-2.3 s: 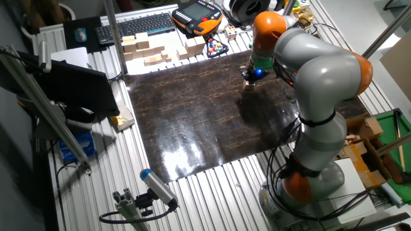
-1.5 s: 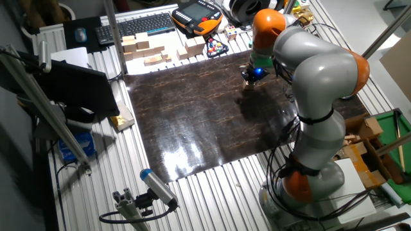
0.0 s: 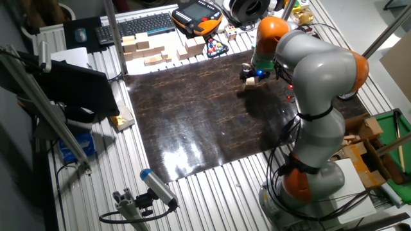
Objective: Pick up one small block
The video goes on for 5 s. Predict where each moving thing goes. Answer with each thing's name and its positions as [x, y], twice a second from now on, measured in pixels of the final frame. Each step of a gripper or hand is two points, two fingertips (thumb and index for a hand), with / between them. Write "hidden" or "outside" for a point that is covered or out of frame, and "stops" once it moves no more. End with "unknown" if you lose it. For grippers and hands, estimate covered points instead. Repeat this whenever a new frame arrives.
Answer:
gripper: [243, 81]/[256, 81] [242, 81]/[257, 81] [241, 82]/[256, 82] [240, 83]/[255, 82] [240, 83]/[255, 83] [242, 84]/[253, 83] [244, 83]/[252, 83] [244, 82]/[253, 81] [243, 82]/[253, 81] [241, 82]/[250, 81] [239, 83]/[248, 81]

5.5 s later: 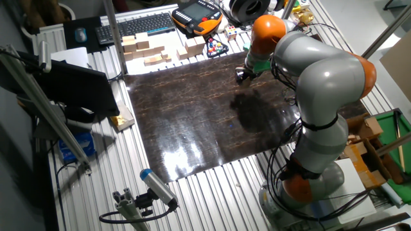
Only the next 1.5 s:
human hand: outside outside [149, 4]/[153, 8] [159, 10]/[158, 17]

